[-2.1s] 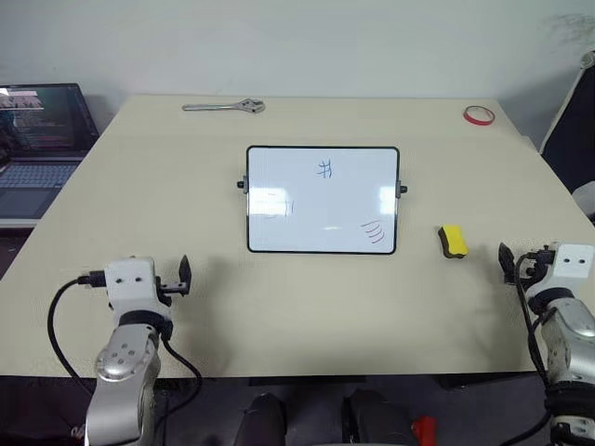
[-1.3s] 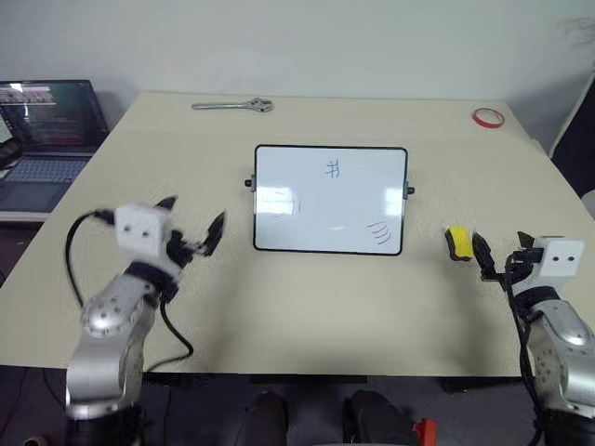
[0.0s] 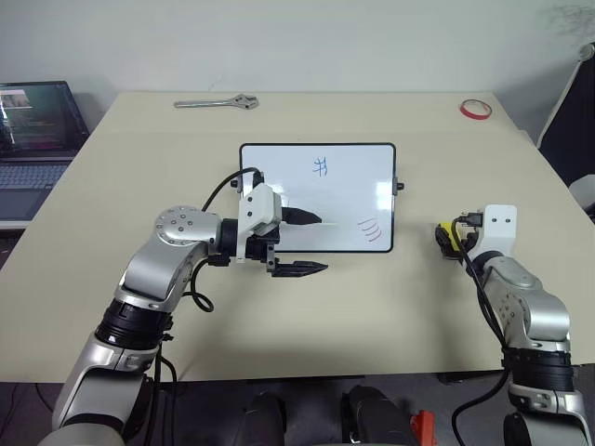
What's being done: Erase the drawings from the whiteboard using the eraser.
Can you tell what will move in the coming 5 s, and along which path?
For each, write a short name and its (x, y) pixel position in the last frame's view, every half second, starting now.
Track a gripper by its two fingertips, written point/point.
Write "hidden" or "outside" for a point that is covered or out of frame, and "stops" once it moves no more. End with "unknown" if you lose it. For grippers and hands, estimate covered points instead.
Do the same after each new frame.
yellow and black eraser: (454, 242) (458, 237) (411, 220) (345, 176) (331, 159) (334, 155) (327, 159) (321, 172) (323, 186) (321, 186) (329, 179)
left gripper: (323, 220)/(329, 267) (310, 221)/(319, 266) (263, 201)/(289, 234) (254, 182)/(284, 211) (255, 187)/(284, 216) (254, 190)/(283, 219) (255, 190)/(284, 219) (258, 191)/(286, 222) (261, 195)/(287, 227) stops
right gripper: (437, 227)/(470, 227) (443, 225)/(466, 223) (393, 213)/(418, 209) (328, 173)/(351, 166) (316, 158)/(336, 148) (320, 154)/(338, 144) (313, 159)/(332, 148) (307, 173)/(324, 160) (310, 188)/(327, 174) (307, 188)/(324, 174) (315, 179)/(333, 167)

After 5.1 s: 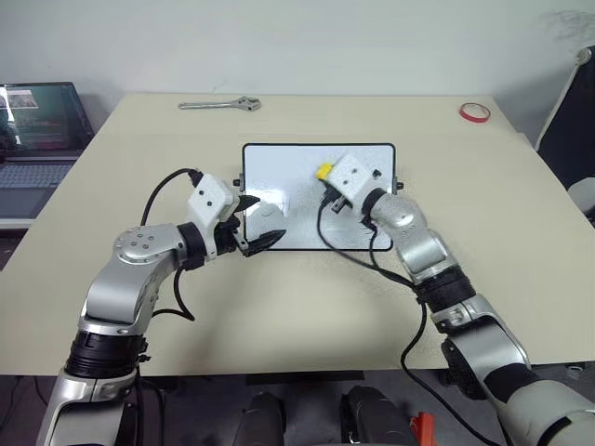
yellow and black eraser: (331, 177) (374, 215) (403, 254) (397, 246) (375, 224) (359, 234) (367, 231) (375, 228) (382, 230) (377, 230) (372, 230)
left gripper: (261, 200)/(286, 230) (272, 220)/(293, 255) (279, 236)/(295, 273) (283, 237)/(298, 275) (292, 240)/(305, 280) (294, 243)/(307, 283) (290, 244)/(303, 283) (287, 244)/(300, 283) (284, 244)/(297, 283) (281, 246)/(294, 285) (277, 248)/(291, 286)
right gripper: (317, 177)/(335, 165) (355, 212)/(377, 202) (381, 249)/(403, 240) (377, 241)/(398, 232) (360, 222)/(379, 212) (344, 234)/(362, 221) (353, 232)/(370, 218) (361, 229)/(378, 215) (368, 232)/(384, 217) (363, 232)/(379, 217) (357, 232)/(373, 217)

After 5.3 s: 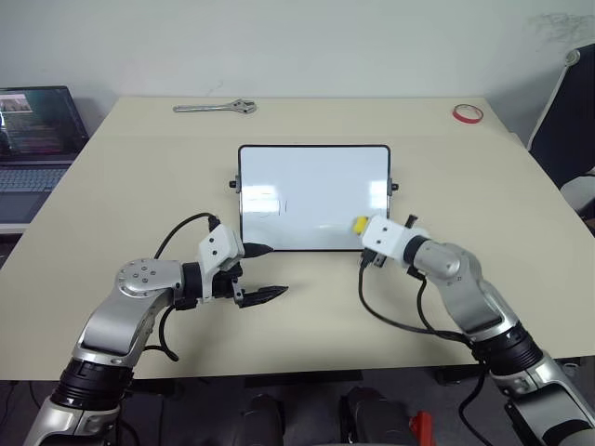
yellow and black eraser: (369, 230) (364, 233) (363, 225) (379, 231) (372, 233) (332, 236) (293, 211) (282, 193) (278, 187) (271, 201) (267, 215)
left gripper: (274, 249)/(289, 287) (264, 248)/(280, 284) (251, 246)/(271, 280) (226, 239)/(252, 268) (193, 232)/(226, 254) (192, 241)/(227, 262) (189, 241)/(224, 263) (187, 246)/(222, 268) (188, 246)/(223, 269) stops
right gripper: (354, 232)/(370, 217) (349, 235)/(364, 220) (348, 227)/(363, 212) (362, 231)/(379, 218) (347, 231)/(370, 220) (310, 237)/(330, 223) (276, 215)/(290, 198) (268, 199)/(280, 182) (265, 192)/(276, 175) (258, 207)/(267, 189) (255, 222)/(262, 204)

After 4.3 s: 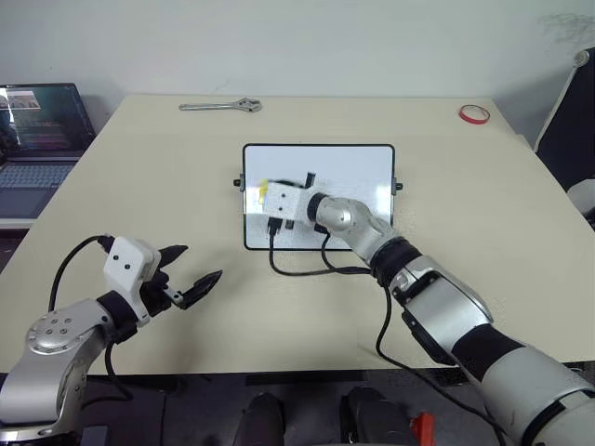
yellow and black eraser: (274, 192) (266, 213) (269, 218) (293, 227) (290, 220) (291, 195) (292, 193) (297, 210) (395, 183) (444, 250) (448, 252)
left gripper: (189, 247)/(223, 270) (189, 250)/(222, 274) (190, 248)/(224, 273) (193, 249)/(225, 273) (199, 246)/(230, 271) (202, 247)/(233, 272) (200, 245)/(230, 270) (223, 223)/(252, 252) (276, 205)/(297, 243) (357, 229)/(358, 274) (296, 228)/(313, 261)
right gripper: (261, 198)/(271, 180) (254, 220)/(261, 202) (257, 226)/(264, 207) (281, 236)/(286, 218) (277, 227)/(283, 210) (277, 200)/(287, 183) (278, 197)/(288, 180) (282, 214)/(296, 197) (376, 179)/(401, 172) (429, 242)/(452, 236) (422, 241)/(454, 233)

